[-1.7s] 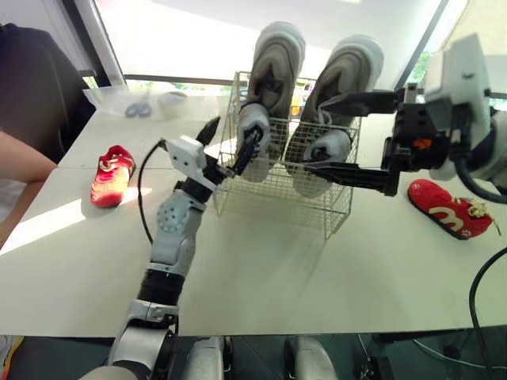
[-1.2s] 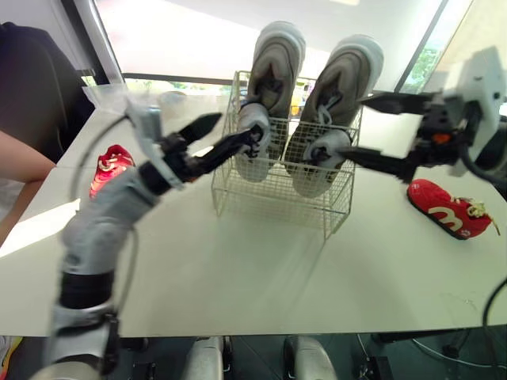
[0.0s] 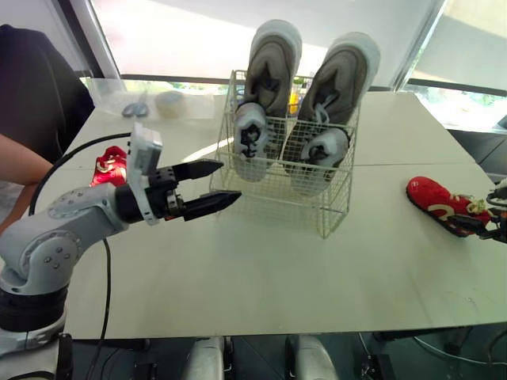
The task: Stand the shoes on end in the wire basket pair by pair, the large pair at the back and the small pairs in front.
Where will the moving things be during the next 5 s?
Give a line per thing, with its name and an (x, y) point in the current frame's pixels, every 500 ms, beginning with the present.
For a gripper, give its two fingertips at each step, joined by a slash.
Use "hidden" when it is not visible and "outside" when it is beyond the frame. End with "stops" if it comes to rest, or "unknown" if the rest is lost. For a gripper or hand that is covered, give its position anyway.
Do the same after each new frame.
small red shoe with cream laces: (446, 207) (449, 139) (451, 71) (330, 87) (269, 121) (254, 106) (258, 91) (263, 86) (291, 115) (330, 160) (328, 182)
left gripper: (224, 164)/(242, 193) (222, 144)/(238, 170) (220, 125)/(234, 147) (224, 105)/(236, 120) (226, 111)/(240, 122) (217, 105)/(229, 111) (219, 101)/(228, 103) (223, 101)/(232, 102) (212, 117)/(222, 121) (197, 137)/(208, 147) (199, 137)/(211, 148)
right gripper: (453, 218)/(447, 219) (458, 155)/(452, 158) (463, 93)/(457, 97) (367, 93)/(360, 110) (311, 112)/(307, 132) (325, 115)/(313, 146) (305, 99)/(290, 111) (284, 83)/(274, 78) (308, 104)/(303, 108) (339, 141)/(336, 160) (335, 161)/(331, 183)

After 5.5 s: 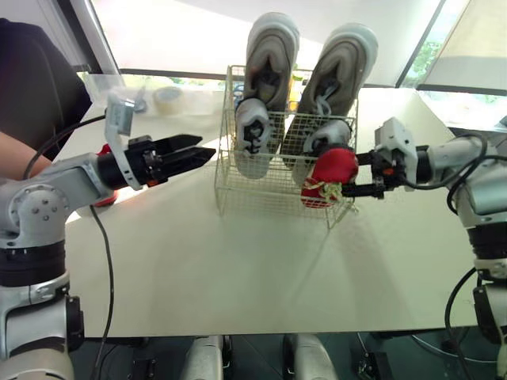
small red shoe with cream laces: (108, 176) (108, 177) (108, 174) (110, 173) (111, 172) (134, 173) (163, 187) (173, 196) (175, 196) stops
left gripper: (203, 139)/(216, 150) (193, 138)/(209, 150) (101, 124)/(109, 124) (93, 150)/(99, 150) (104, 166)/(112, 172) (125, 171)/(131, 180) (156, 183)/(158, 189) (165, 183)/(168, 188) (162, 173)/(166, 173) (170, 168)/(175, 169) (178, 164)/(184, 164)
right gripper: (337, 160)/(330, 190) (378, 148)/(367, 188) (332, 99)/(327, 160) (321, 109)/(314, 169) (329, 106)/(320, 167) (330, 105)/(320, 165) (324, 109)/(314, 168) (321, 113)/(311, 171) (320, 117)/(311, 175) (322, 118)/(311, 176) (325, 119)/(312, 177)

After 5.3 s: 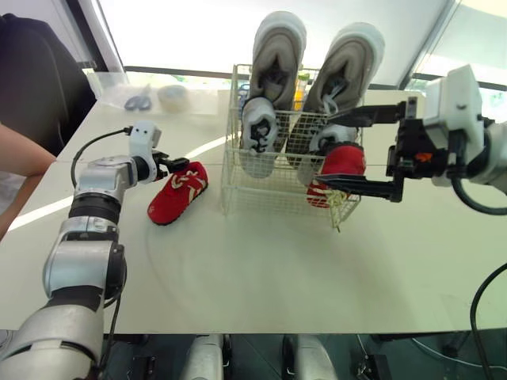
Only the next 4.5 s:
small red shoe with cream laces: (177, 193) (178, 193) (175, 189) (185, 143) (212, 85) (255, 109) (263, 142) (262, 158) (264, 164) (274, 170)
left gripper: (183, 161)/(189, 161) (184, 161)/(191, 162) (180, 165)/(184, 169) (177, 120)/(182, 122) (190, 58)/(199, 56) (237, 78)/(248, 79) (245, 119)/(258, 120) (239, 136)/(260, 143) (227, 135)/(265, 157) (231, 146)/(271, 172)
right gripper: (326, 120)/(313, 178) (326, 120)/(313, 179) (327, 120)/(313, 179) (326, 118)/(314, 176) (324, 115)/(315, 172) (315, 114)/(308, 171) (302, 113)/(299, 170) (297, 113)/(294, 169) (294, 115)/(293, 172) (288, 114)/(285, 172)

